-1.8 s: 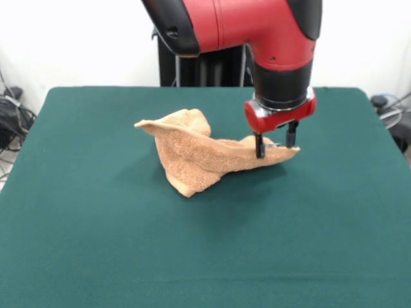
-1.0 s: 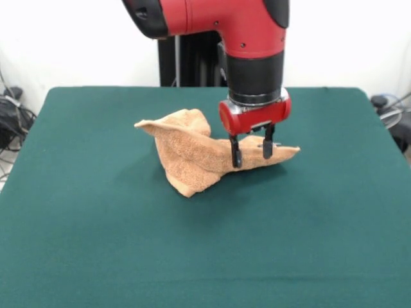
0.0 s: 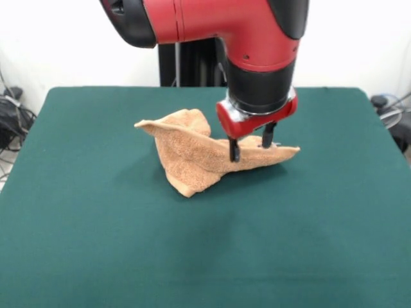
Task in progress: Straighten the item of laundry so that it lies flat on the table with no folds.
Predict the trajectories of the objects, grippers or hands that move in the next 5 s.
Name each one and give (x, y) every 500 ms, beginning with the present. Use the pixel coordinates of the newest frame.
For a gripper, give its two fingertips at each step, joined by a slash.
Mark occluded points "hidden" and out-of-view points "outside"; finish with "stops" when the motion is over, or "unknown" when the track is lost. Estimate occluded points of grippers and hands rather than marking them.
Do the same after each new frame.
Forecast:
gripper: (265, 147)/(243, 158) (292, 131)/(276, 150) (275, 148)/(258, 165) (252, 159)/(227, 167) (211, 144)/(184, 143) (187, 144)/(162, 137) (167, 144)/(142, 137) (158, 133)/(134, 127) (185, 115)/(163, 112) (236, 89)/(214, 90) (255, 76)/(234, 77)

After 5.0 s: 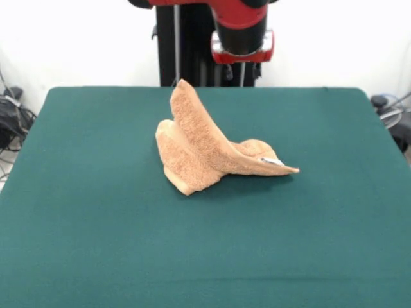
gripper: (255, 76)/(234, 77) (251, 101)/(229, 102) (246, 118)/(222, 119) (237, 123)/(213, 124) (209, 132)/(185, 137) (212, 130)/(188, 137) (217, 132)/(193, 139) (210, 138)/(187, 146) (204, 143)/(182, 151) (195, 147)/(195, 147) (197, 148)/(197, 148)

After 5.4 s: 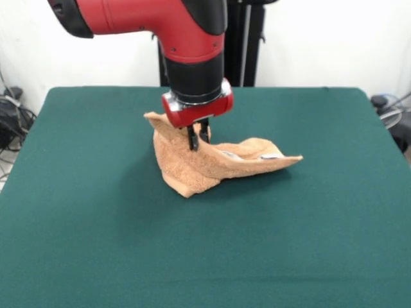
orange towel: (206, 155) (212, 144) (222, 132) (220, 128) (214, 135) (205, 149) (203, 154) (205, 147) (205, 140) (203, 135) (202, 135)
gripper: (203, 147)/(203, 147) (235, 115)/(235, 115) (255, 92)/(255, 92) (253, 83)/(253, 83) (240, 99)/(240, 99) (211, 131)/(211, 131) (209, 146)/(209, 146) (209, 141)/(209, 141) (224, 93)/(224, 93) (212, 92)/(212, 92) (212, 92)/(212, 92)

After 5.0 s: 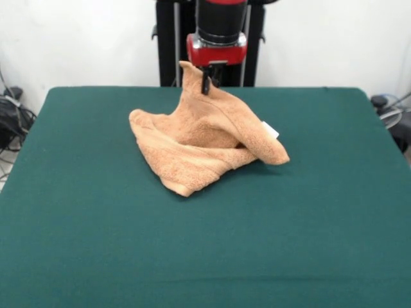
orange towel: (202, 135) (202, 136) (202, 135) (201, 133) (201, 132) (201, 133) (200, 133) (199, 137) (196, 144) (198, 142) (201, 129)
gripper: (212, 92)/(212, 92) (209, 96)/(209, 96) (205, 95)/(205, 95) (203, 90)/(203, 90) (203, 92)/(203, 92) (204, 93)/(204, 93) (201, 93)/(201, 93) (196, 97)/(196, 97) (183, 133)/(183, 133) (193, 109)/(193, 109) (220, 79)/(220, 79)

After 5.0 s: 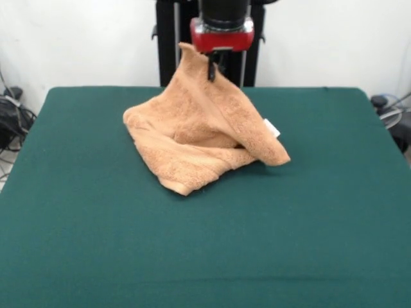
orange towel: (201, 128) (217, 117) (238, 105) (241, 94) (240, 105) (239, 107) (239, 108) (242, 107) (246, 109) stops
gripper: (219, 79)/(219, 79) (243, 68)/(243, 68) (266, 49)/(266, 49) (267, 39)/(267, 39) (259, 63)/(259, 63) (263, 74)/(245, 77) (263, 76)/(244, 79) (264, 73)/(244, 75) (262, 65)/(241, 67) (252, 89)/(230, 89) (217, 112)/(193, 111)

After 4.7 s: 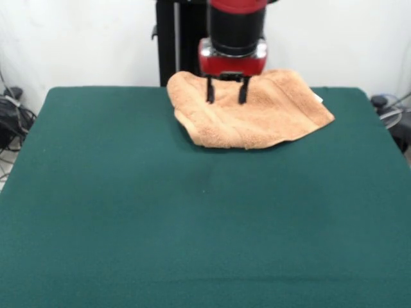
gripper: (236, 104)/(213, 104) (204, 114)/(181, 113) (207, 131)/(185, 131) (216, 142)/(197, 144) (217, 143)/(197, 145) (215, 143)/(205, 145) (211, 143)/(211, 144) (211, 143)/(211, 144) (212, 144)/(211, 144) (211, 145)/(211, 145) (216, 148)/(216, 148)

